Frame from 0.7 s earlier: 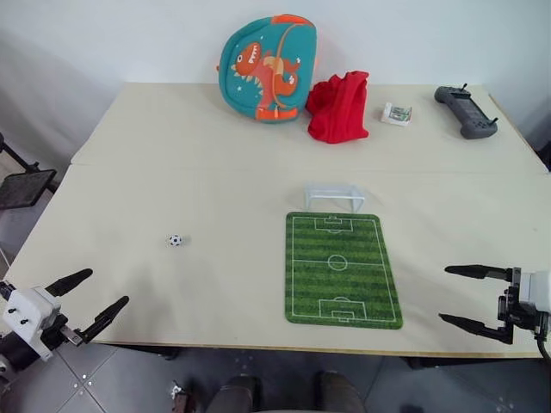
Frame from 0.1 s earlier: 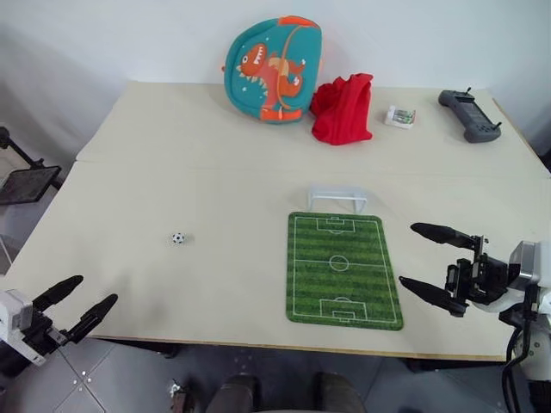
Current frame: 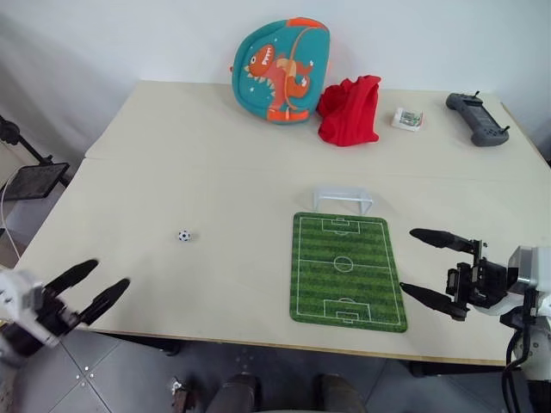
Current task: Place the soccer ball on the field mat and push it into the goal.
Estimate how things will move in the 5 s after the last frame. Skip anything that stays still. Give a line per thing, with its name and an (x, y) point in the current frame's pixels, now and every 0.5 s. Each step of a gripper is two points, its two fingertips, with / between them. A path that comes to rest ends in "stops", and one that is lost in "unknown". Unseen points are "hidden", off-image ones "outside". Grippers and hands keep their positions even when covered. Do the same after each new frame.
small soccer ball: (184, 236) (181, 238) (177, 239) (236, 248) (333, 284) (352, 313) (347, 311) (344, 309) (344, 309) (342, 301) (332, 259)
left gripper: (97, 262)/(129, 281) (132, 250)/(154, 264) (166, 239)/(179, 248) (242, 242)/(248, 253) (340, 277)/(344, 294) (358, 304)/(362, 323) (356, 300)/(360, 323) (358, 290)/(362, 320) (360, 295)/(364, 317) (354, 321)/(356, 330) (326, 283)/(327, 291)
right gripper: (409, 232)/(399, 283) (412, 242)/(402, 291) (415, 251)/(404, 300) (436, 258)/(427, 308) (466, 277)/(463, 331) (457, 298)/(458, 357) (445, 299)/(446, 357) (442, 299)/(443, 357) (442, 296)/(441, 352) (445, 291)/(441, 342) (447, 277)/(433, 319)

